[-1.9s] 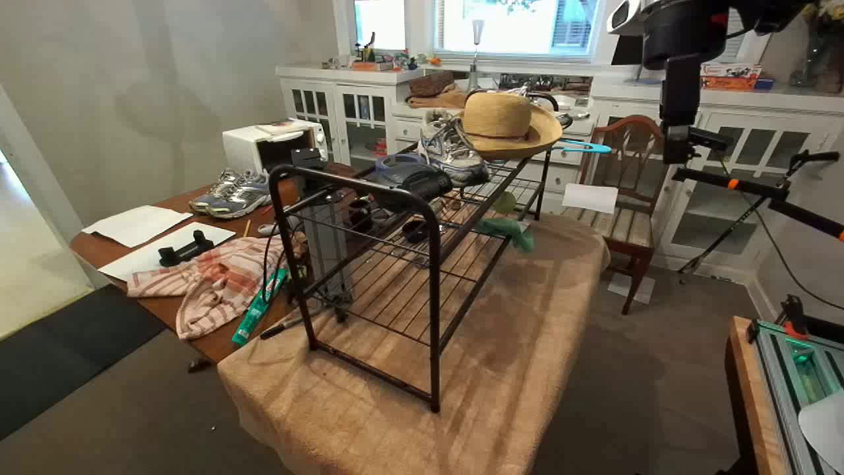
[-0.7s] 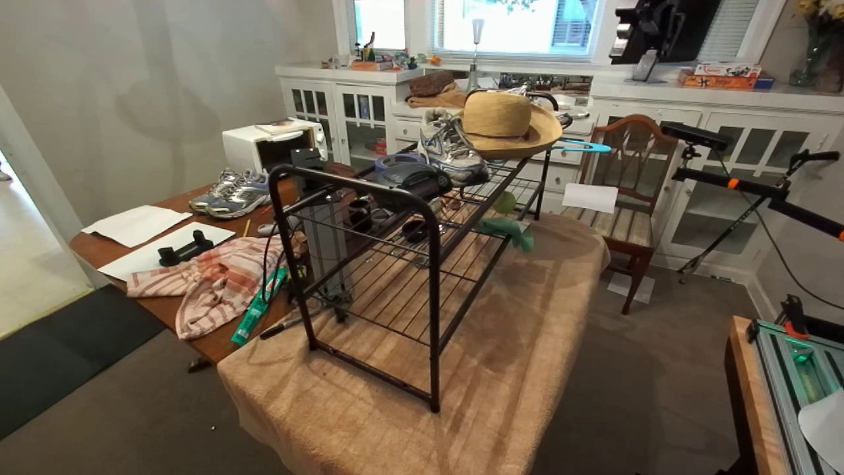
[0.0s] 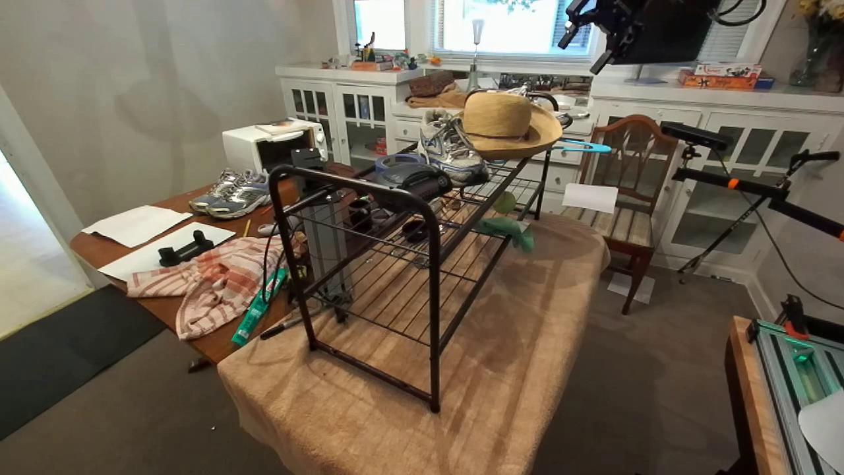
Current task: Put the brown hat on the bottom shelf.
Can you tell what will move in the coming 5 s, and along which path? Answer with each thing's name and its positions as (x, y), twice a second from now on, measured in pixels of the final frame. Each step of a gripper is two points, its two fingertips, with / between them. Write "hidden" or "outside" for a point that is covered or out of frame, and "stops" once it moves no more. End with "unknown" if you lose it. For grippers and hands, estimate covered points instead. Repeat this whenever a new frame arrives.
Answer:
brown straw hat: (508, 125) (508, 125) (508, 125) (508, 125) (508, 125) (508, 125) (508, 125) (510, 122) (520, 96) (579, 91) (605, 128)
gripper: (592, 73)/(562, 51) (571, 79)/(543, 53) (564, 83)/(536, 56) (551, 98)/(525, 72) (532, 104)/(515, 85) (524, 105)/(518, 99) (526, 110)/(516, 99) (521, 106)/(519, 104) (528, 62)/(527, 59) (585, 49)/(583, 46) (669, 68)/(667, 65)

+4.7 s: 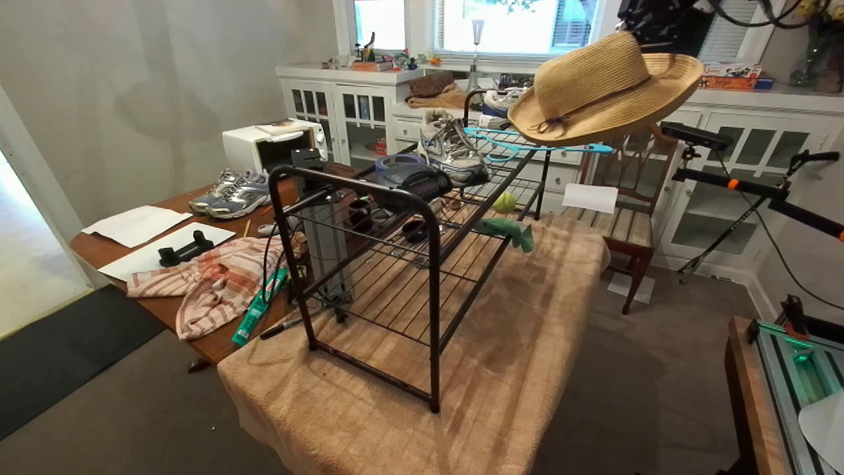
brown straw hat: (604, 92) (605, 146) (607, 200) (596, 237) (561, 237) (543, 235) (518, 241) (502, 246) (492, 251) (476, 258) (468, 261)
gripper: (613, 53)/(610, 50) (676, 88)/(674, 85) (640, 158)/(638, 156) (591, 198)/(590, 197) (567, 192)/(565, 190) (549, 194)/(547, 191) (525, 202)/(524, 200) (513, 214)/(512, 211) (511, 217)/(510, 214) (489, 225)/(488, 222) (481, 229)/(480, 226)

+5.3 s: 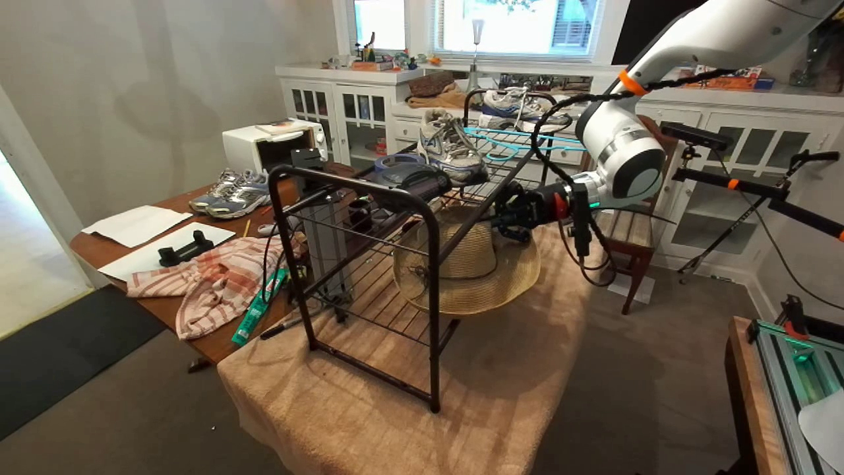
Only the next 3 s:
gripper: (478, 229)/(477, 224) (494, 245)/(489, 218) (513, 245)/(506, 208) (536, 247)/(526, 214) (564, 239)/(554, 213) (576, 201)/(563, 184) (600, 166)/(587, 159)

